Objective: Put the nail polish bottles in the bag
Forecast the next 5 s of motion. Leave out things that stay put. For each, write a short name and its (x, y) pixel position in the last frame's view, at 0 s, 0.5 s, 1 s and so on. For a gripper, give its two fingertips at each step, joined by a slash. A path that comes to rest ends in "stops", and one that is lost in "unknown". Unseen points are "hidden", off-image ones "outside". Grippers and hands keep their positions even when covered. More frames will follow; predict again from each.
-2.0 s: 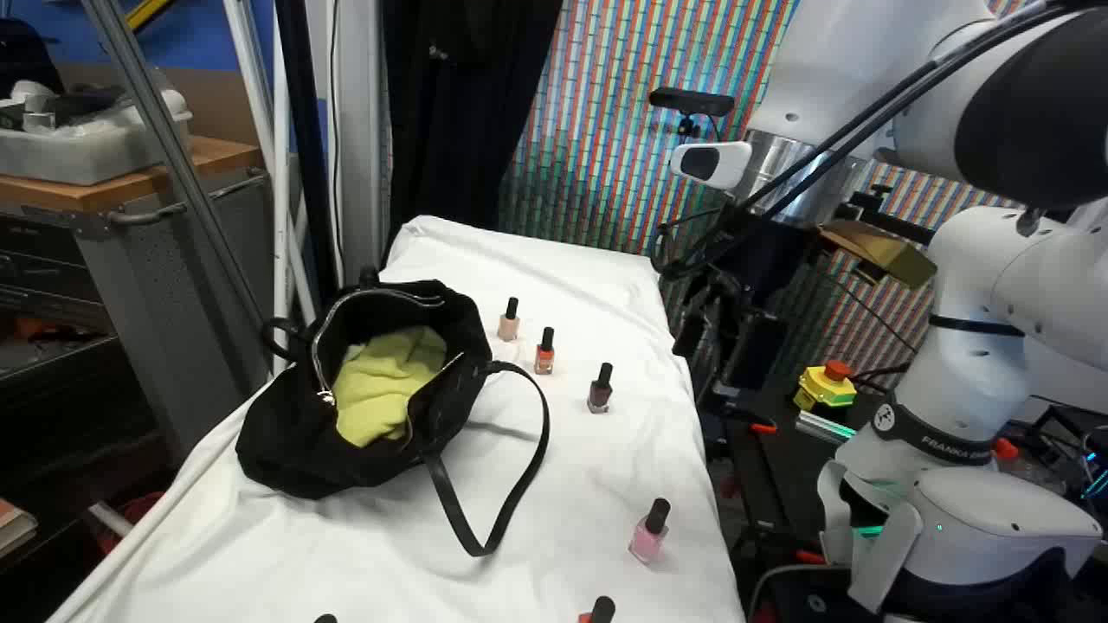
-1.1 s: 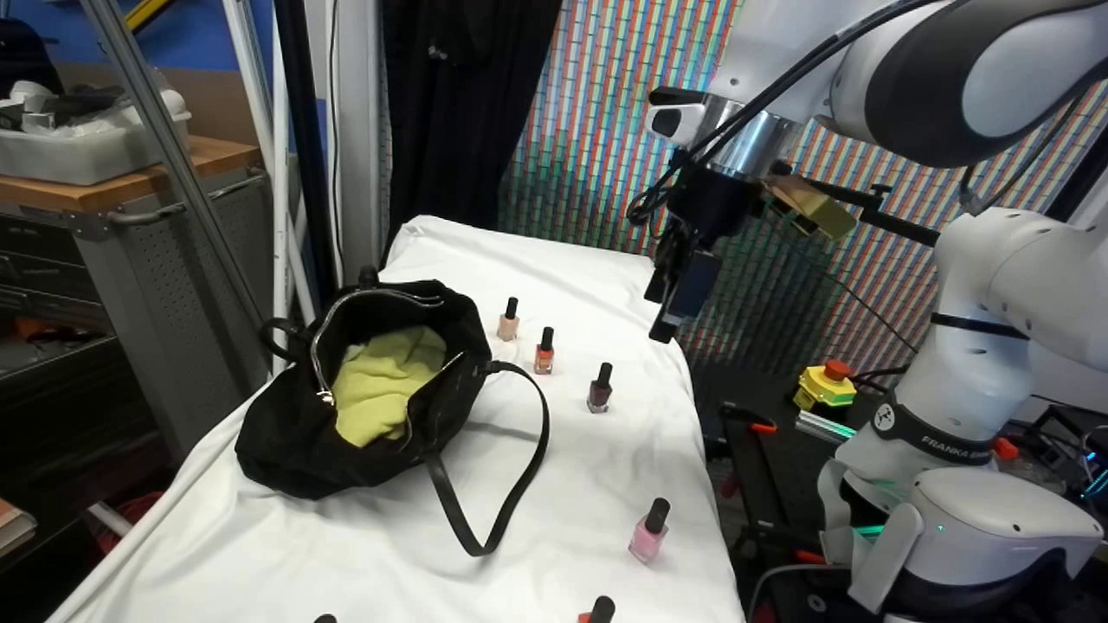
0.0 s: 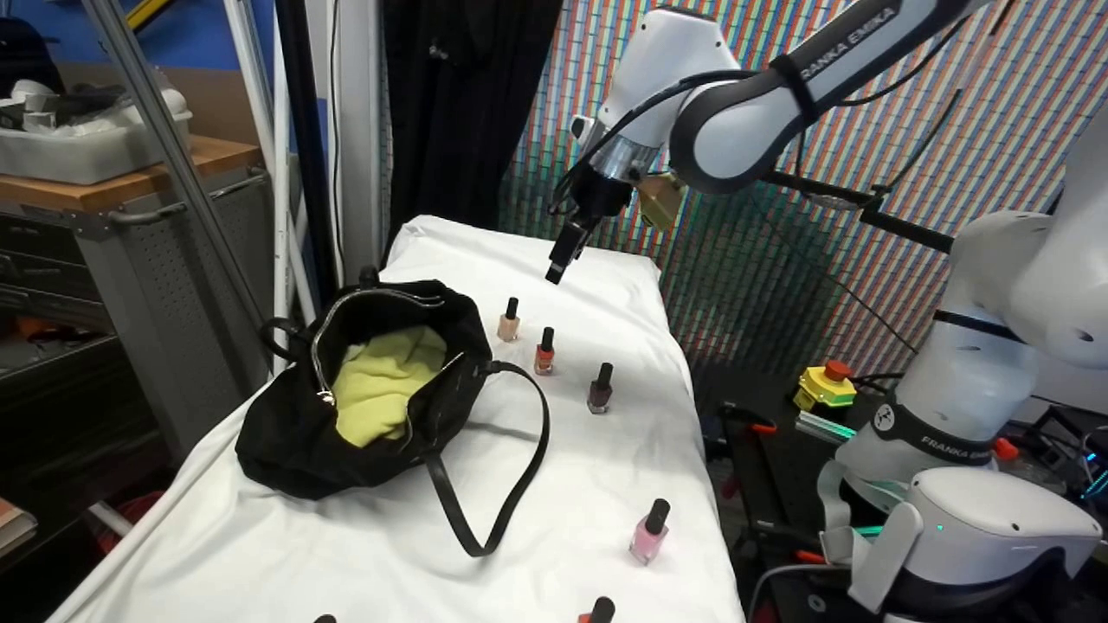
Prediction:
gripper: (571, 256)/(553, 280) (528, 274)/(508, 298) (528, 296)/(509, 321) (532, 312)/(515, 338) (529, 319)/(514, 345) (525, 306)/(511, 331) (518, 300)/(501, 324) (514, 308)/(496, 331) (514, 313)/(494, 336) (512, 318)/(496, 337) (507, 326)/(499, 336)

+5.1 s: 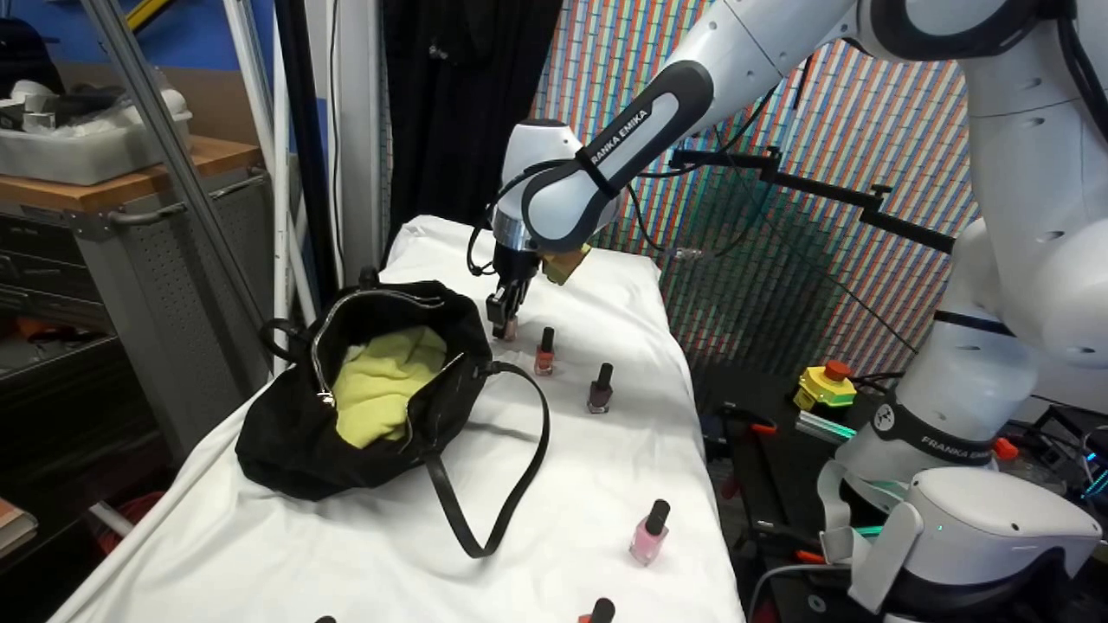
peach nail polish bottle: (509, 320) (504, 315) (502, 289) (497, 282) (478, 308) (441, 333) (411, 337) (373, 387) stops
gripper: (507, 326)/(499, 336) (504, 323)/(496, 333) (501, 293)/(494, 305) (494, 279)/(487, 295) (471, 305)/(468, 326) (432, 315)/(427, 339) (399, 319)/(392, 345) (399, 290)/(381, 339) (429, 284)/(413, 335) (517, 286)/(507, 336) (588, 306)/(585, 353)

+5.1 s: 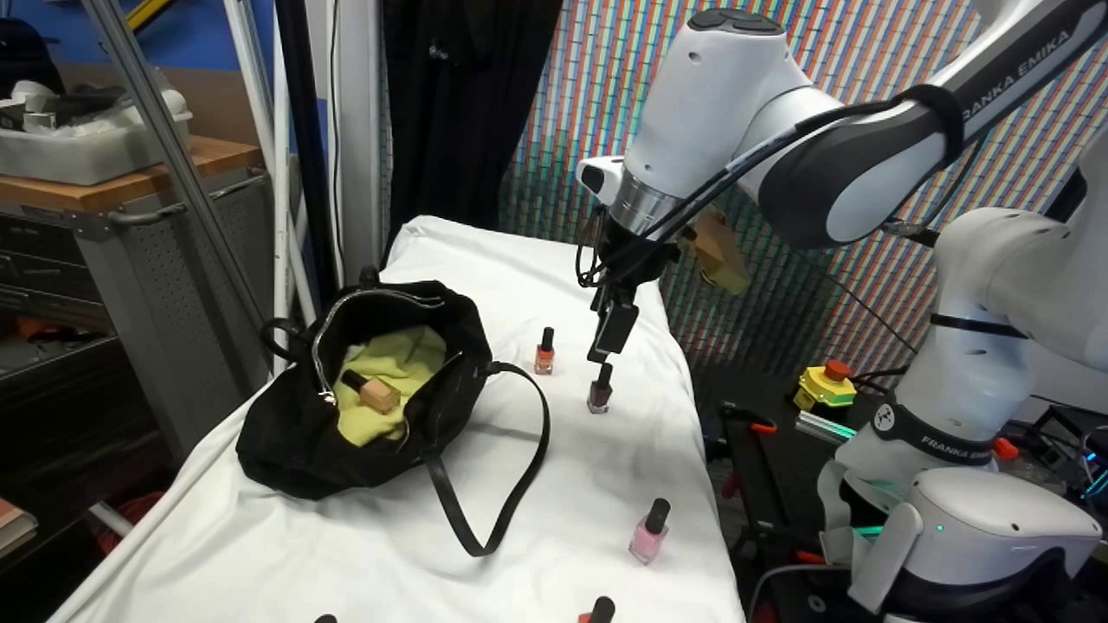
gripper: (595, 310)/(594, 357) (591, 312)/(596, 356) (575, 327)/(586, 369) (563, 340)/(576, 380) (562, 348)/(576, 388) (560, 351)/(575, 390) (554, 346)/(568, 386) (548, 346)/(561, 385) (546, 343)/(558, 381) (537, 346)/(548, 384) (528, 342)/(537, 380)

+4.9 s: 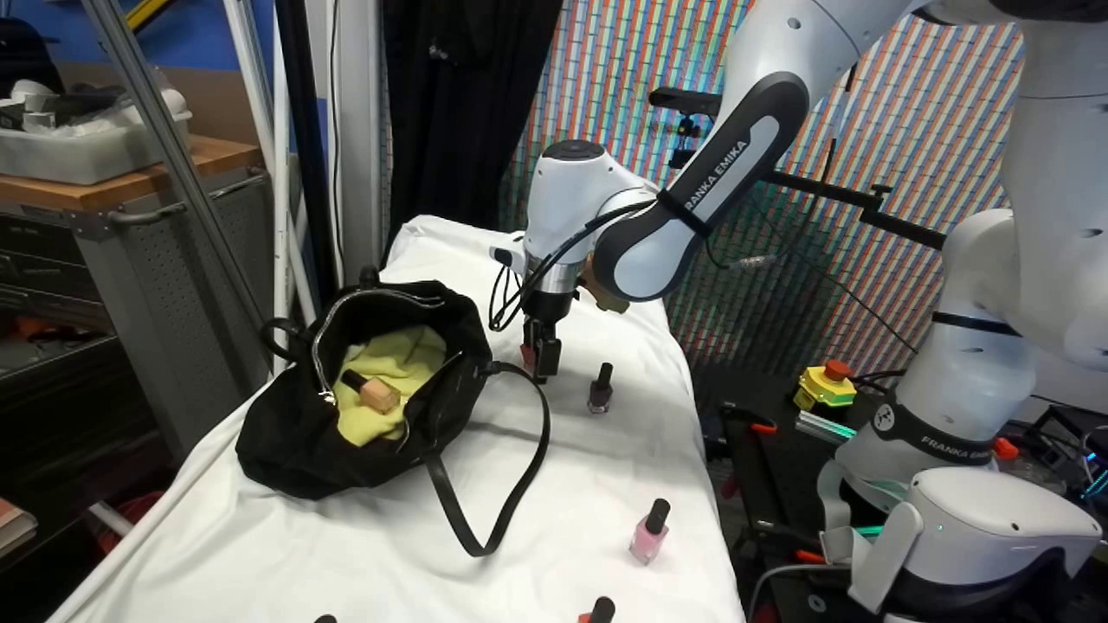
orange nail polish bottle: (532, 348) (532, 348) (532, 348) (531, 348) (531, 343) (530, 339) (528, 331) (516, 321) (491, 319) (451, 322) (415, 325)
gripper: (529, 343)/(539, 381) (531, 340)/(540, 377) (536, 345)/(546, 382) (537, 349)/(547, 387) (525, 342)/(531, 374) (520, 339)/(521, 355) (519, 334)/(521, 350) (505, 317)/(507, 338) (474, 313)/(477, 338) (432, 310)/(433, 335) (396, 319)/(395, 343)

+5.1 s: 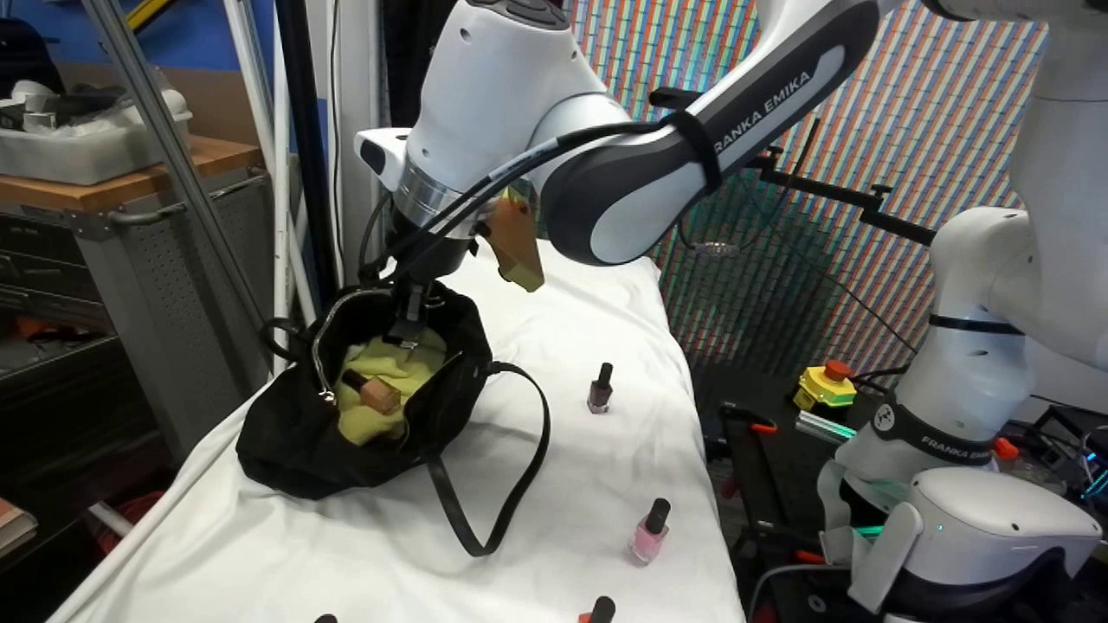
orange nail polish bottle: (410, 325) (415, 373) (426, 369) stops
gripper: (393, 317)/(391, 342) (379, 295)/(372, 335) (415, 294)/(406, 347) (523, 313)/(523, 363) (604, 332)/(610, 380) (621, 336)/(632, 378) (611, 345)/(630, 383) (609, 357)/(633, 393) (600, 376)/(626, 415) (597, 384)/(622, 423) (590, 381)/(612, 420)

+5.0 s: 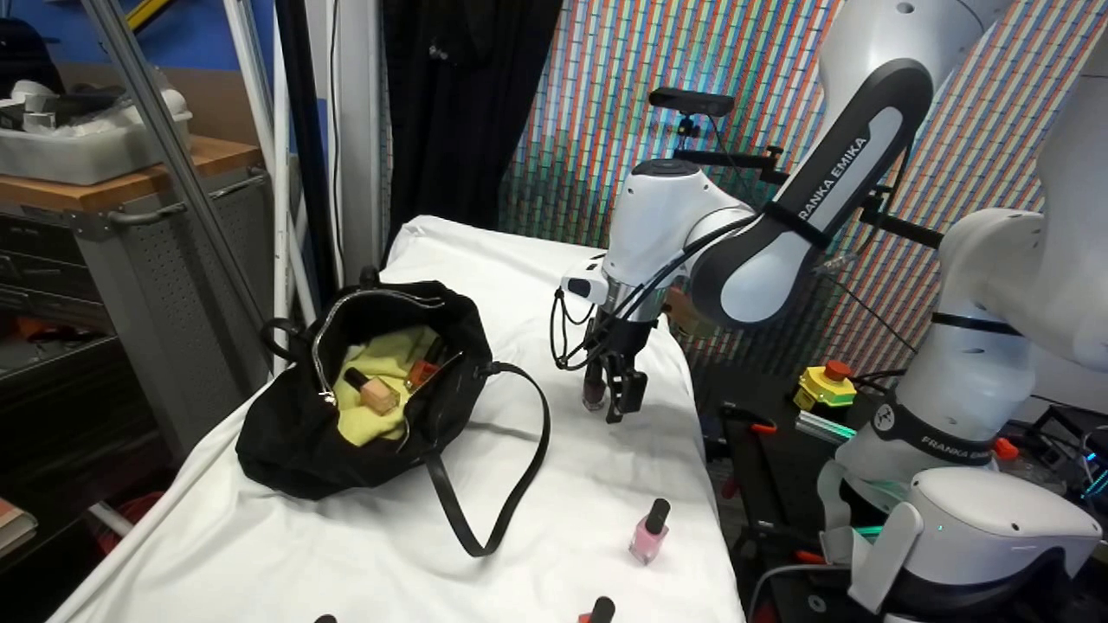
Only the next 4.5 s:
dark purple nail polish bottle: (594, 386) (599, 388) (588, 372) (576, 356) (544, 331) (507, 313) (456, 315) (412, 343) (410, 369) (410, 369)
gripper: (590, 381)/(612, 420) (593, 393)/(603, 413) (591, 389)/(601, 408) (570, 361)/(578, 381) (539, 332)/(546, 355) (504, 316)/(510, 338) (453, 314)/(456, 337) (408, 311)/(407, 336) (405, 289)/(397, 334) (453, 303)/(445, 350)

